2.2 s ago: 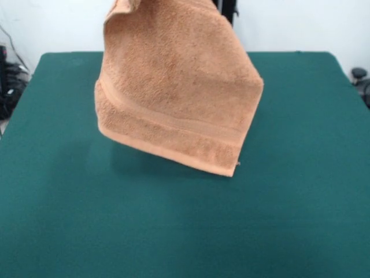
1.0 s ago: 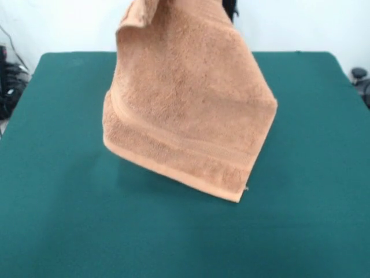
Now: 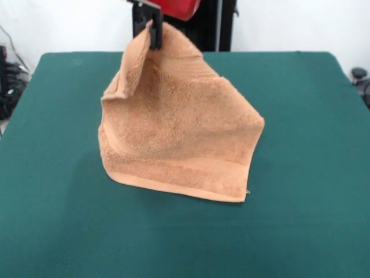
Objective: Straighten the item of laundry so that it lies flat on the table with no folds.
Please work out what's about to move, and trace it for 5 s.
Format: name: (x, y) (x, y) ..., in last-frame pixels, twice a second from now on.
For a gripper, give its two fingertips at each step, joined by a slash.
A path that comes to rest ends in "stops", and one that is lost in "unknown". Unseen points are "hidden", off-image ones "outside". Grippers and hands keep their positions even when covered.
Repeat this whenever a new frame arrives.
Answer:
orange towel: (176, 125) (171, 136) (169, 137) (170, 138) (175, 136) (175, 127) (171, 122) (169, 124) (170, 126) (168, 127) (164, 128)
red gripper with black fingers: (143, 44)/(156, 49) (114, 74)/(128, 79) (110, 81)/(123, 86) (114, 82)/(128, 87) (142, 66)/(154, 71) (154, 43)/(166, 47) (143, 33)/(154, 37) (138, 39)/(148, 42) (137, 45)/(147, 48) (131, 49)/(140, 53) (117, 58)/(126, 61)

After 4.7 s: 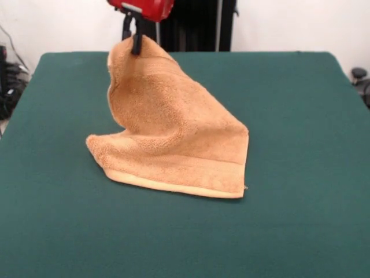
orange towel: (166, 127) (163, 129) (165, 134) (172, 142) (178, 144) (186, 138) (186, 132) (182, 129) (179, 126) (177, 122) (177, 123)
red gripper with black fingers: (125, 51)/(135, 54) (112, 63)/(120, 66) (119, 79)/(127, 82) (143, 90)/(152, 93) (184, 89)/(194, 92) (207, 79)/(216, 82) (199, 70)/(208, 73) (179, 64)/(187, 66) (163, 57)/(171, 60) (160, 53)/(168, 56) (154, 53)/(175, 59)

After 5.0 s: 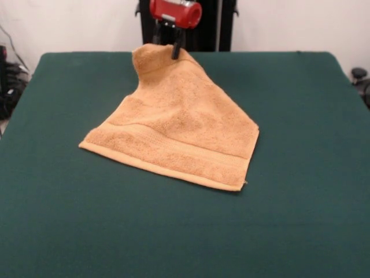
red gripper with black fingers: (154, 53)/(175, 59) (150, 56)/(171, 62) (148, 57)/(168, 63) (149, 55)/(170, 62) (150, 42)/(173, 51) (145, 19)/(171, 29) (142, 8)/(170, 16) (151, 5)/(180, 11) (179, 20)/(212, 25) (197, 39)/(230, 44) (201, 74)/(233, 80)

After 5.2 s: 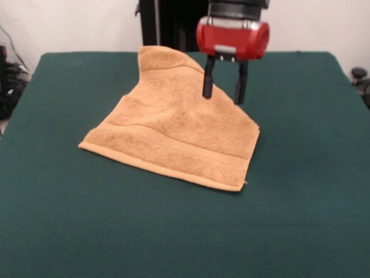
red gripper with black fingers: (206, 98)/(238, 104) (203, 124)/(235, 132) (186, 147)/(223, 156) (193, 188)/(230, 199) (212, 202)/(248, 213) (234, 204)/(271, 213) (244, 196)/(281, 205) (237, 173)/(273, 182) (233, 157)/(268, 167) (230, 156)/(263, 166) (227, 158)/(259, 167)

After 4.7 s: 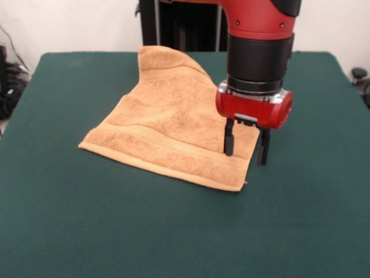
orange towel: (177, 123) (177, 123) (177, 123) (177, 123) (178, 123) (178, 123) (178, 123) (177, 124) (172, 129) (156, 139) (142, 147)
red gripper with black fingers: (228, 156)/(261, 165) (227, 159)/(258, 169) (228, 166)/(257, 176) (227, 167)/(256, 177) (228, 167)/(256, 177) (229, 168)/(243, 173) (229, 168)/(239, 172) (226, 170)/(236, 174) (209, 178)/(218, 184) (161, 191)/(169, 198) (108, 203)/(117, 210)

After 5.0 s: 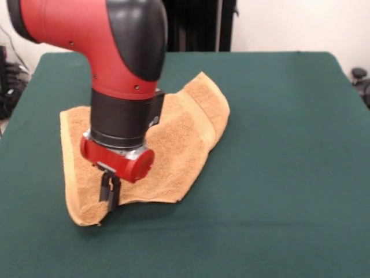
orange towel: (140, 148) (140, 145) (141, 140) (142, 134) (145, 133) (150, 130) (147, 125) (142, 120) (107, 120) (84, 125) (82, 126)
red gripper with black fingers: (103, 204)/(112, 211) (103, 194)/(113, 202) (99, 177)/(109, 185) (93, 157)/(103, 164) (95, 143)/(105, 149) (114, 118)/(125, 123) (109, 101)/(119, 106) (97, 87)/(107, 93) (30, 70)/(38, 76) (0, 69)/(1, 74) (0, 74)/(2, 79)

